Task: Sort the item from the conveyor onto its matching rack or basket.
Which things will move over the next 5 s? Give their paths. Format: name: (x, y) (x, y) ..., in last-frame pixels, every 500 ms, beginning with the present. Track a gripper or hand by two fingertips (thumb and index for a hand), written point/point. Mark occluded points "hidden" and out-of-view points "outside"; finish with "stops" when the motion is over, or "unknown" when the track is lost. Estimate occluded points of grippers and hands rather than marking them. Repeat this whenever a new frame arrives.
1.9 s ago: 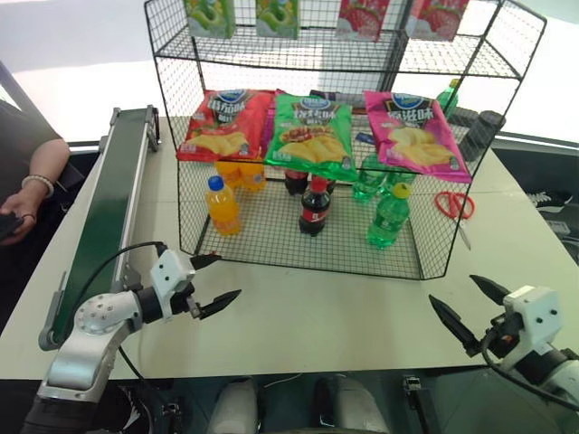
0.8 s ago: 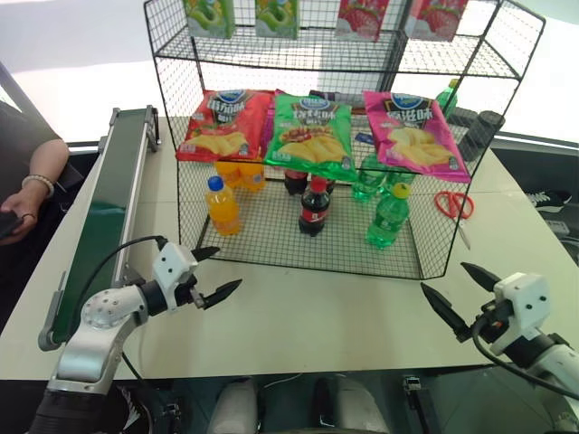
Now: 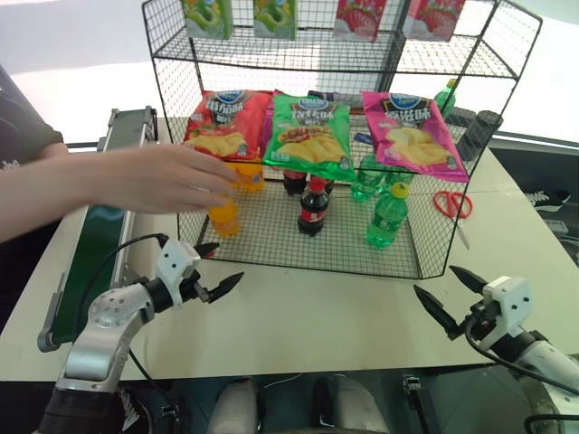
green soda bottle with yellow cap: (388, 217) (388, 217) (387, 219) (246, 167) (27, 134) (93, 100) (101, 105) (101, 115) (96, 126) (91, 141) (84, 157)
left gripper: (220, 243)/(244, 272) (217, 245)/(243, 270) (218, 242)/(244, 266) (217, 241)/(244, 265) (205, 241)/(235, 263) (178, 234)/(214, 251) (83, 242)/(132, 236) (48, 251)/(100, 234) (58, 255)/(108, 240) (62, 252)/(112, 236) (65, 249)/(116, 234)
right gripper: (413, 285)/(449, 266) (405, 274)/(439, 255) (402, 269)/(436, 249) (401, 269)/(435, 249) (378, 265)/(410, 241) (316, 264)/(340, 233) (292, 270)/(315, 237) (280, 276)/(301, 243) (275, 281)/(296, 247) stops
hand on the left: outside outside outside (57, 177)/(14, 196) (26, 196)/(3, 226) (23, 199)/(4, 241) (19, 197)/(3, 240) (13, 205)/(10, 241) (2, 203)/(4, 233) (1, 209)/(0, 228) (2, 214)/(0, 228)
hand on the right: (226, 172)/(241, 177) (363, 187)/(382, 193) (394, 186)/(412, 185) (215, 115)/(237, 100) outside (74, 75)/(87, 70) outside outside outside outside outside

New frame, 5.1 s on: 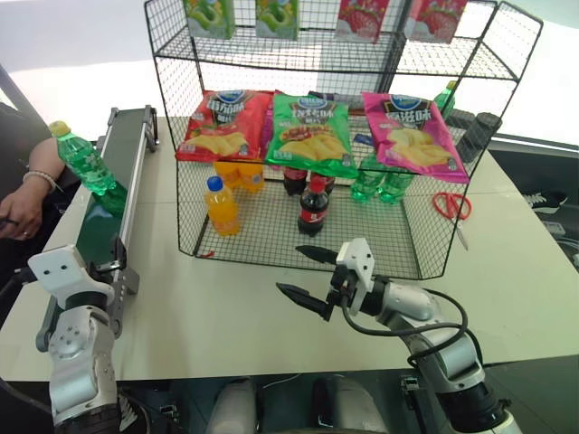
green soda bottle with yellow cap: (83, 160) (75, 178) (68, 198) (58, 222) (56, 234) (86, 206) (209, 230) (297, 251) (314, 246) (381, 226) (387, 213)
left gripper: (66, 249)/(117, 234) (59, 253)/(110, 238) (54, 254)/(103, 239) (49, 251)/(97, 237) (46, 241)/(89, 231) (77, 216)/(121, 207) (201, 228)/(235, 245) (296, 242)/(308, 279) (299, 240)/(319, 280) (280, 229)/(301, 265) (282, 238)/(302, 278)
right gripper: (276, 283)/(295, 248) (276, 284)/(295, 248) (275, 284)/(294, 248) (275, 283)/(293, 246) (274, 281)/(293, 244) (278, 277)/(297, 240) (280, 269)/(299, 230) (279, 266)/(299, 227) (293, 254)/(318, 228) (363, 222)/(401, 218) (371, 205)/(411, 206)

